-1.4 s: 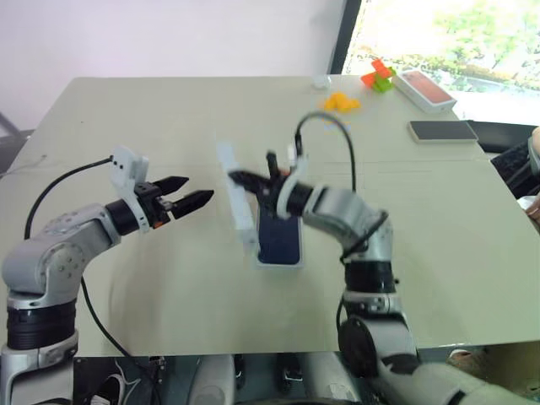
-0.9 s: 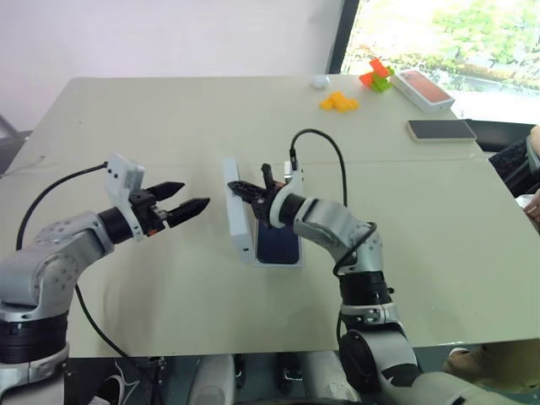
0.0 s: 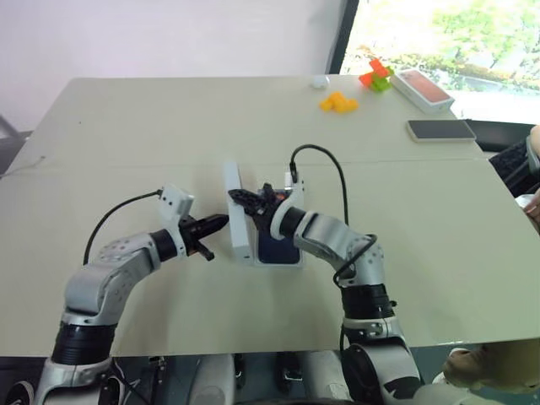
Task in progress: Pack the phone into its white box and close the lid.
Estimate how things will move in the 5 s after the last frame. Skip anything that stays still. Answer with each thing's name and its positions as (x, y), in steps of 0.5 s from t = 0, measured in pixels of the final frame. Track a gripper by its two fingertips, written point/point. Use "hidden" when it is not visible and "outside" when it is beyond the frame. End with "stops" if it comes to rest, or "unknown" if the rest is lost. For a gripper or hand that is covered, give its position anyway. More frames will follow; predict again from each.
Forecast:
white box lid with blue phone picture: (239, 212) (246, 211) (254, 211) (267, 214) (278, 220) (277, 220) (277, 220) (278, 220) (287, 220) stops
left gripper: (229, 219)/(228, 216) (237, 216)/(235, 213) (244, 216)/(242, 215) (261, 219)/(259, 216) (271, 215)/(269, 212) (249, 209)/(247, 208) (236, 219)/(234, 217) (253, 224)/(251, 222) (263, 227)/(261, 224) (263, 227)/(262, 224) (261, 233)/(260, 231)
right gripper: (228, 192)/(233, 197) (254, 190)/(256, 208) (289, 190)/(285, 222) (317, 186)/(308, 224) (326, 178)/(316, 215) (322, 186)/(316, 211) (317, 202)/(318, 205) (312, 208)/(313, 210) (310, 206)/(310, 208) (314, 208)/(315, 211) (310, 212)/(311, 214)

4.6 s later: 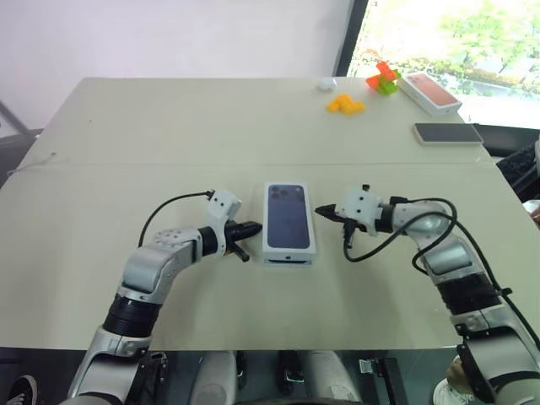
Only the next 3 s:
left gripper: (263, 227)/(262, 224) (261, 235)/(259, 232) (261, 238)/(260, 236) (263, 222)/(261, 220) (273, 228)/(271, 226) (274, 221)/(273, 219) (267, 199)/(265, 197)
right gripper: (315, 209)/(316, 212) (309, 213)/(310, 214) (311, 225)/(312, 227) (318, 217)/(319, 219) (312, 225)/(313, 227) (301, 217)/(302, 220) (297, 194)/(298, 197)

